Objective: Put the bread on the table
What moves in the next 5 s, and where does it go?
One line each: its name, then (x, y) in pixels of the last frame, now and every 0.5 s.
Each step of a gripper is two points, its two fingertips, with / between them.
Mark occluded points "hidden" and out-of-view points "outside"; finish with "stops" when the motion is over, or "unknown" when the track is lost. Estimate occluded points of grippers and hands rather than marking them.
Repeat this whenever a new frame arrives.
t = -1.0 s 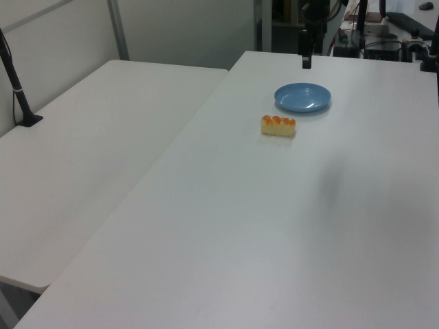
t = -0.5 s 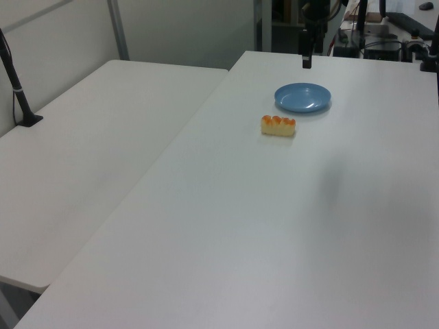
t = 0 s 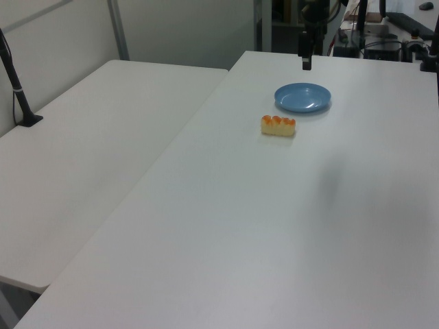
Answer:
gripper: (318, 55)/(308, 69) (309, 66)/(299, 80) (290, 105)/(281, 120) (288, 115)/(278, 130) (283, 118)/(274, 132) (282, 120)/(274, 132) (279, 124)/(276, 130) (277, 123)/(273, 129) (276, 124)/(271, 130) (278, 119)/(268, 132) (279, 116)/(267, 130)

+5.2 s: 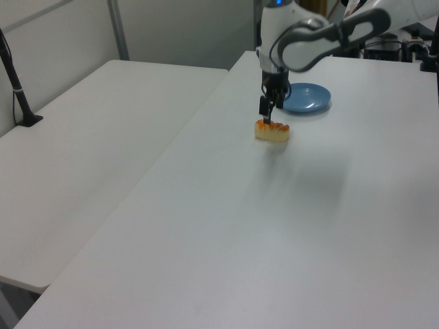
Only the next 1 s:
gripper: (279, 109)/(268, 124) (304, 65)/(292, 79) (326, 48)/(314, 62)

